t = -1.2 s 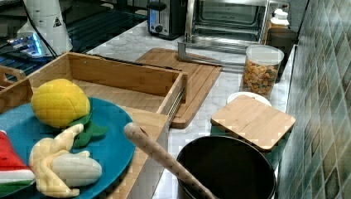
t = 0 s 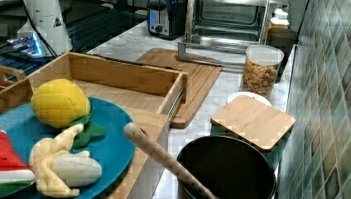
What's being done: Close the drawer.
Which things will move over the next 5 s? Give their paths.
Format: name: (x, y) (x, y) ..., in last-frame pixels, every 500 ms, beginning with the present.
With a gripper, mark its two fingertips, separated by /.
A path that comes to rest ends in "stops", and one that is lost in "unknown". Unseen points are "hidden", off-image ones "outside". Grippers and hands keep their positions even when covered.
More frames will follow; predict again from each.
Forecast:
wooden drawer: (106, 90) (106, 90) (106, 90) (106, 90) (106, 90) (103, 94) (97, 99) hidden hidden hidden hidden
black robot gripper: (170, 21)/(173, 20) (166, 34)/(169, 34) (161, 46)/(164, 45) (153, 54)/(156, 54) (143, 62)/(146, 62) (136, 69)/(139, 69) (131, 74)/(134, 74) (114, 93)/(118, 93) (105, 104)/(109, 104) stops

